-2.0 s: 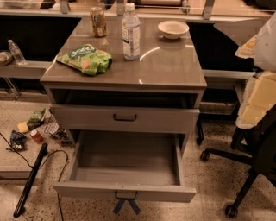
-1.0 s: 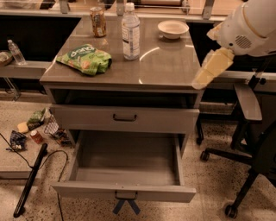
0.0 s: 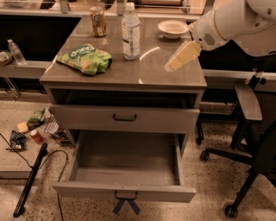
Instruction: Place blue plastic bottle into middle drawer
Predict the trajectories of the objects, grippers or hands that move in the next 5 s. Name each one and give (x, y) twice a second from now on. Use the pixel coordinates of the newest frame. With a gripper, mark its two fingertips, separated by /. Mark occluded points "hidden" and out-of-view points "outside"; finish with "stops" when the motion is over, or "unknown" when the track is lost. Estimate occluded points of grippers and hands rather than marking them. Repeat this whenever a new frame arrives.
clear plastic bottle with white cap: (131, 33) (131, 33) (131, 33) (131, 33) (131, 33) (135, 32) (139, 32) (170, 21) (196, 9) (213, 1) hidden
robot gripper with yellow fingers: (167, 69)/(189, 27) (156, 60)/(177, 29) (142, 47)/(161, 25) (131, 38)/(150, 21) (118, 33)/(134, 18) (124, 30)/(137, 17) (130, 27)/(140, 17) (152, 19)/(161, 9) outside outside outside

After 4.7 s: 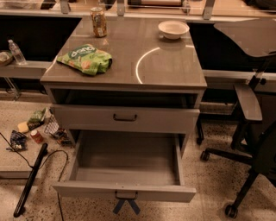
clear plastic bottle with white cap: hidden (151, 35) (145, 68) (139, 102) (133, 131) (128, 155) (131, 148) (134, 147) (136, 155) (132, 160) (130, 163)
robot gripper with yellow fingers: outside (137, 25)/(150, 18) (132, 60)/(144, 51) (127, 96)/(139, 87) (122, 125)/(136, 116) (119, 150)/(134, 142) (123, 142)/(139, 137) (127, 140)/(142, 137) (129, 149)/(144, 145) (125, 154)/(141, 150) (122, 157)/(145, 152)

